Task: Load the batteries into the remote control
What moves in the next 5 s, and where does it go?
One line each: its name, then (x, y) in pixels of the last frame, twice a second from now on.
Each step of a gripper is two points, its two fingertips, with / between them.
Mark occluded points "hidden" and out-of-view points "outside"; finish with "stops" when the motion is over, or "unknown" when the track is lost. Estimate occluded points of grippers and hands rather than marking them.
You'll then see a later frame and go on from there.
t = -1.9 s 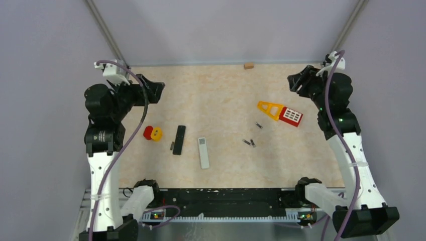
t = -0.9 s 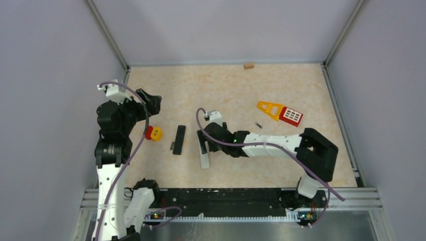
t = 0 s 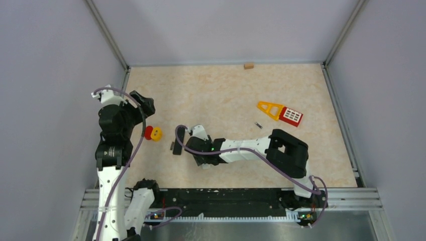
white remote control: (204, 153) (212, 148) (199, 127) (190, 126) (185, 126) (186, 116) (186, 102) stops
white battery cover: hidden hidden hidden hidden hidden (195, 118) (196, 112) stops
robot's left gripper: (133, 109)/(151, 99) (147, 118)/(162, 109) (169, 120)/(179, 113) (179, 118)/(184, 114) (183, 118)/(185, 116) (184, 109)/(186, 108) (182, 94)/(183, 93) (180, 92)/(181, 90) stops
robot's right gripper: (200, 158)/(208, 153) (208, 151)/(214, 148) (196, 132)/(202, 128) (186, 129)/(191, 124) (185, 131)/(190, 126) (194, 125)/(207, 119) (193, 109)/(197, 115) (190, 101)/(190, 110) (187, 100)/(187, 102) (190, 103)/(190, 104) (191, 102)/(194, 110)

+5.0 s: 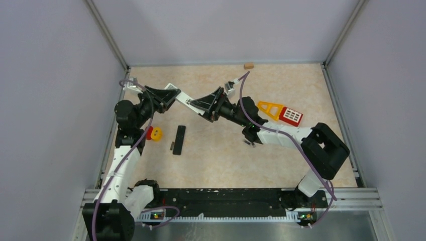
white remote control: (184, 100) (186, 104) (186, 105) (185, 105) (181, 105) (187, 107) (193, 110) (194, 113) stops
white battery cover: (196, 110) (199, 113) (198, 114) (197, 114) (207, 115) (224, 141) (227, 151) stops
robot's left gripper: (179, 91)/(179, 89) (179, 96)/(180, 94) (180, 98)/(181, 96) (180, 99)/(181, 97) (177, 100)/(178, 99) (179, 98)/(181, 97) (192, 103)/(193, 103) (193, 104)/(194, 104) stops
robot's right gripper: (191, 102)/(194, 110) (194, 104)/(197, 114) (196, 111)/(199, 118) (200, 115)/(200, 115) (207, 114)/(207, 115) (222, 144)/(223, 144) (226, 151)/(233, 153) (236, 130)/(243, 130) (240, 132)/(246, 127) (243, 140)/(247, 136) (244, 141)/(246, 139)

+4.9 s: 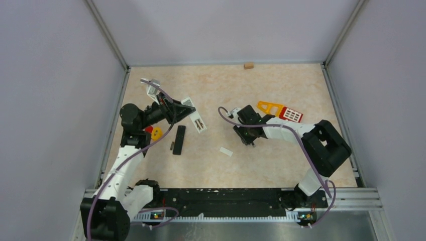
white remote control: (194, 115) (194, 113) (203, 110) (203, 107) (202, 105) (202, 105) (203, 105) (203, 106) (202, 106) (202, 104) (202, 102)
small dark battery: (246, 142) hidden (214, 113) (211, 116) (210, 116) (210, 116) (210, 116) (209, 116) (209, 116) (210, 114) (210, 111)
robot's left gripper: (194, 106)/(195, 107) (192, 103)/(194, 105) (202, 99)/(202, 100) (202, 98)/(202, 97) (202, 96)/(202, 95) stops
robot's right gripper: (244, 142)/(247, 139) (244, 137)/(245, 136) (218, 107)/(219, 106) (206, 109)/(207, 109) (207, 110)/(208, 109) (206, 113)/(208, 111) (207, 113)/(208, 112) (207, 114)/(208, 113) (206, 115)/(207, 114) (206, 113)/(209, 110) (203, 112)/(213, 105)

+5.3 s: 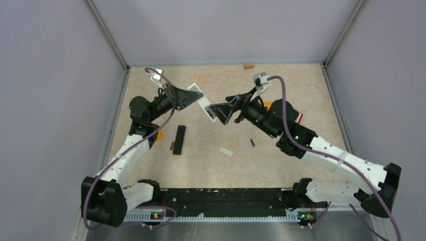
white remote control: (203, 103) (201, 99) (201, 100) (201, 101) (201, 101) (201, 102) (202, 103) (201, 106) (200, 113) (201, 118) (202, 119)
small dark battery: (210, 114) (210, 110) (210, 110) hidden hidden (210, 113) (210, 113) (209, 116) (208, 122) (207, 128) (208, 129)
robot's left gripper: (202, 93)/(202, 93) (199, 90)/(199, 90) (199, 91)/(199, 90) (199, 92)/(200, 92) (199, 92)/(199, 91) (199, 92)/(199, 92) (200, 94)/(200, 94) (199, 97)/(200, 97) (195, 104)/(197, 103) (201, 110)/(202, 110) (201, 109)/(202, 110)
robot's right gripper: (211, 105)/(226, 97) (209, 107)/(216, 113) (203, 105)/(207, 112) (200, 104)/(202, 110) (200, 107)/(201, 110) (201, 104)/(203, 110) (208, 111)/(209, 112) (217, 111)/(224, 113) (250, 131)/(261, 132) (252, 139)/(260, 138) (251, 143)/(256, 142)

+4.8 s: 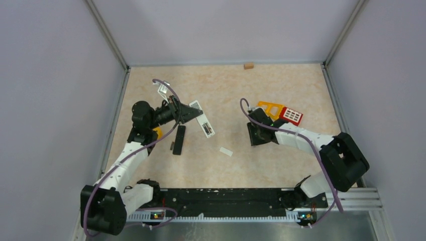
white remote control: (202, 119) (202, 119) (204, 114) (207, 113) (209, 116) (210, 116) (210, 116) (210, 116) (210, 116) (210, 112) (208, 106)
small dark battery: (208, 129) (208, 128) (209, 124) (212, 123) (214, 124) (214, 125) (214, 125) (215, 124) (215, 123) (215, 119) (213, 113)
small dark battery: (253, 142) (253, 142) hidden (214, 118) (216, 122) (216, 123) (216, 123) (217, 122) (217, 122) (216, 118) (214, 111)
robot's left gripper: (201, 110)/(202, 111) (201, 110)/(202, 110) (202, 105)/(203, 105) (206, 104)/(207, 104) (207, 108)/(208, 107) (208, 110)/(208, 108) (208, 109)/(209, 108) (208, 109)/(209, 107) (209, 109)/(209, 107) (208, 105)/(206, 102) (206, 100)/(204, 97)
robot's right gripper: (252, 142)/(257, 141) (252, 143)/(254, 143) (240, 125)/(241, 125) (215, 118)/(215, 118) (216, 117)/(217, 117) (219, 126)/(220, 126) (218, 126)/(219, 125) (215, 125)/(219, 123) (212, 118)/(223, 114) (216, 113)/(230, 113) (216, 108)/(226, 111)

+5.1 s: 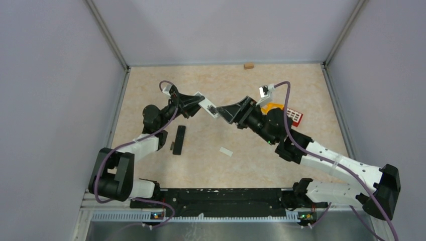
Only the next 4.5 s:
white remote control: (207, 105) (206, 104) (206, 103) (206, 101) (206, 105) (198, 110) (186, 115) (177, 116) (176, 117) (186, 122)
small dark battery: (212, 111) (212, 110) (212, 110) (213, 111) (213, 115) (205, 118) (192, 122) (184, 123) (184, 124) (193, 129)
small dark battery: (214, 109) (213, 109) (213, 109) (214, 109) (215, 114) (206, 117) (194, 121) (186, 122) (185, 123) (194, 128)
robot's left gripper: (206, 99)/(204, 96) (205, 98)/(203, 96) (204, 96)/(202, 94) (204, 94)/(203, 92) (205, 97)/(205, 96) (195, 103)/(197, 102) (180, 109)/(183, 107) (172, 111)/(174, 109) (171, 111)/(173, 110) (177, 113)/(179, 111)
robot's right gripper: (217, 108)/(224, 110) (216, 109)/(220, 111) (217, 109)/(219, 110) (217, 108)/(220, 110) (223, 106)/(233, 109) (222, 124)/(234, 121) (222, 150)/(230, 142) (226, 157)/(232, 148) (229, 156)/(232, 151) (231, 152)/(234, 148)

